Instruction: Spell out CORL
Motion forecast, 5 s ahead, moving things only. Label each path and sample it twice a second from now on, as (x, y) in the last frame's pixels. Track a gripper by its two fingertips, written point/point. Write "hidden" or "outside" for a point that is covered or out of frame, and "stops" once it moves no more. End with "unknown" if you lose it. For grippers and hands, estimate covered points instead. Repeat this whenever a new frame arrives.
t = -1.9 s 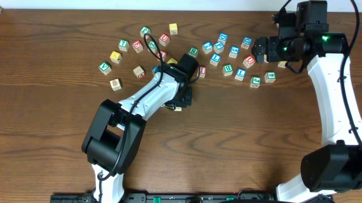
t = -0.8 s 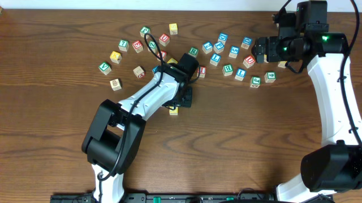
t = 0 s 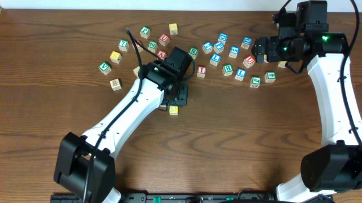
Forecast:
robot's left gripper: (169, 98)/(178, 99) (172, 106)/(175, 106) (173, 108)/(176, 108) (176, 117)/(179, 117) (175, 119)/(178, 119) (173, 119)/(175, 119) (171, 113)/(173, 114) stops

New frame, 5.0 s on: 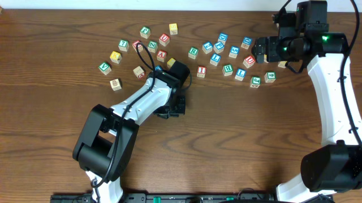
robot's left gripper: (171, 113)/(174, 114) (172, 112)/(175, 112) (174, 110)/(176, 110) (174, 109)/(176, 109) (178, 91)/(181, 91) (151, 80)/(154, 80) (138, 77)/(141, 77) (138, 76)/(140, 77) (138, 77)/(140, 77) (138, 75)/(141, 76) (138, 63)/(141, 64)
robot's right gripper: (253, 50)/(281, 48) (253, 50)/(281, 48) (253, 50)/(281, 48) (253, 50)/(281, 48) (253, 50)/(281, 48) (253, 50)/(281, 48) (253, 50)/(281, 48) (253, 50)/(281, 48) (244, 50)/(270, 46) (227, 53)/(253, 47) (222, 49)/(249, 43)

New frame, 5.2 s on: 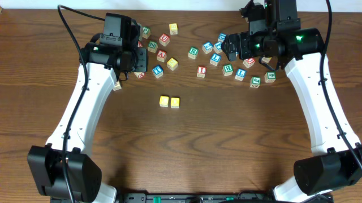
robot's left gripper: (137, 59)/(140, 60) (120, 54)/(123, 54) (114, 49)/(117, 49) (113, 44)/(116, 44) (112, 44)/(118, 44) (127, 46)/(132, 46) (158, 26)/(167, 27) (185, 36)/(200, 43) (186, 41)/(199, 46) (187, 48)/(197, 52) (189, 50)/(195, 53)
robot's right gripper: (222, 46)/(249, 40) (222, 46)/(249, 40) (222, 47)/(249, 41) (222, 47)/(249, 41) (223, 47)/(250, 41) (226, 45)/(254, 46) (230, 47)/(257, 50) (240, 51)/(268, 55) stops

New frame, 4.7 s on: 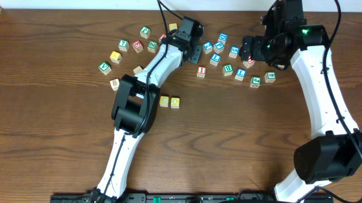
green R letter block: hidden hidden hidden (180, 83) (189, 96) (189, 98) (189, 100) (189, 102) stops
robot's left gripper: (188, 50)/(196, 53) (189, 50)/(195, 53) (181, 40)/(188, 43) (173, 71)/(180, 73) (187, 94)/(194, 96) (186, 98)/(193, 100) (186, 98)/(193, 99) (183, 97)/(195, 100) (185, 97)/(194, 99) (188, 96)/(196, 99) (189, 98)/(196, 102)

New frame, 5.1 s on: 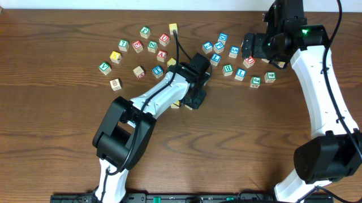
robot's left gripper: (189, 98)/(196, 102) (189, 98)/(194, 104) (189, 98)/(193, 106) (188, 96)/(189, 105) (186, 93)/(188, 107) (185, 64)/(198, 89) (135, 58)/(162, 68) (103, 63)/(132, 64) stops
robot's right gripper: (243, 49)/(271, 52) (243, 49)/(271, 52) (243, 49)/(271, 52) (243, 49)/(271, 52) (243, 49)/(271, 52) (243, 49)/(271, 52) (243, 48)/(271, 51) (243, 45)/(271, 48) (237, 49)/(258, 53) (237, 62)/(252, 67) (235, 70)/(250, 75)

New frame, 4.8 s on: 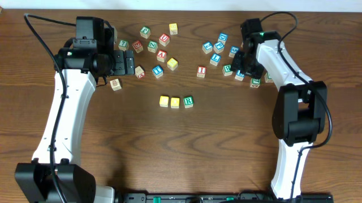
blue L letter block: (240, 74) (241, 76) (242, 77) (237, 82) (223, 90) (210, 95) (202, 98) stops
robot's left gripper: (102, 63)/(131, 64) (102, 63)/(131, 64) (102, 63)/(131, 64) (102, 63)/(131, 64) (102, 63)/(131, 64) (102, 63)/(131, 64) (102, 63)/(131, 64) (102, 63)/(131, 64) (102, 63)/(131, 64) (102, 63)/(131, 64) (95, 61)/(124, 59)
robot's right gripper: (236, 70)/(250, 75) (235, 73)/(248, 77) (239, 76)/(245, 77) (239, 83)/(244, 83) (219, 91)/(224, 91) (205, 97)/(211, 96) (196, 101)/(203, 100) (196, 101)/(203, 100) (194, 101)/(204, 99) (192, 94)/(203, 92) (186, 93)/(197, 91)

